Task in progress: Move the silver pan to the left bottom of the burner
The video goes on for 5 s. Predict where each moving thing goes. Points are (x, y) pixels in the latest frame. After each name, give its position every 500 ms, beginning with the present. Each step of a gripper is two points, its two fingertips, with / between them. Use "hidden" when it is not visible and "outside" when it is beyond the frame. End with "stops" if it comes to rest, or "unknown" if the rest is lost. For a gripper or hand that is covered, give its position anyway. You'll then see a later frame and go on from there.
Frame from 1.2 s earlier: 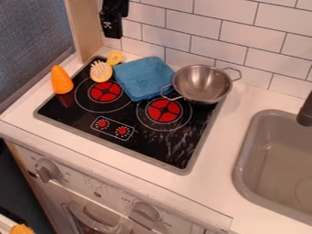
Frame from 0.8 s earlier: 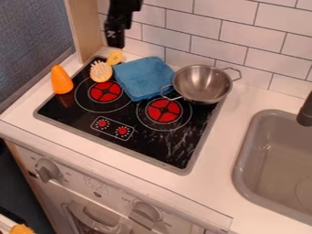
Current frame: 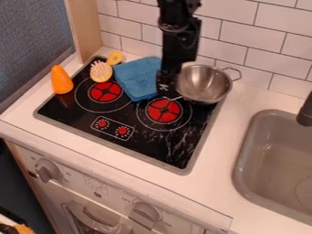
silver pan: (202, 85) (202, 85) (203, 84) (205, 82) (206, 81) (195, 80) (175, 80) (146, 81) (92, 89) (67, 99) (72, 99)
black robot gripper: (167, 96)/(175, 84) (186, 105)/(193, 90) (197, 108)/(203, 94) (199, 103)/(203, 93) (200, 98)/(202, 92) (190, 97)/(191, 93) (171, 99)/(172, 95) (143, 101)/(145, 97) (92, 109)/(94, 106) (71, 118)/(73, 114) (75, 119)/(78, 113)

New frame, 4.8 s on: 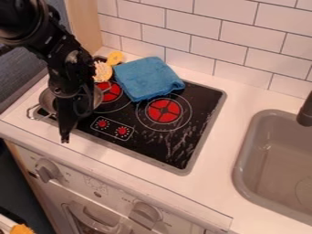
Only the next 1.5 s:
silver pan: (71, 100) (72, 98) (73, 96) (74, 94)
black robot gripper: (75, 119)/(77, 115) (76, 119)/(80, 111) (78, 119)/(83, 107) (79, 119)/(86, 102)

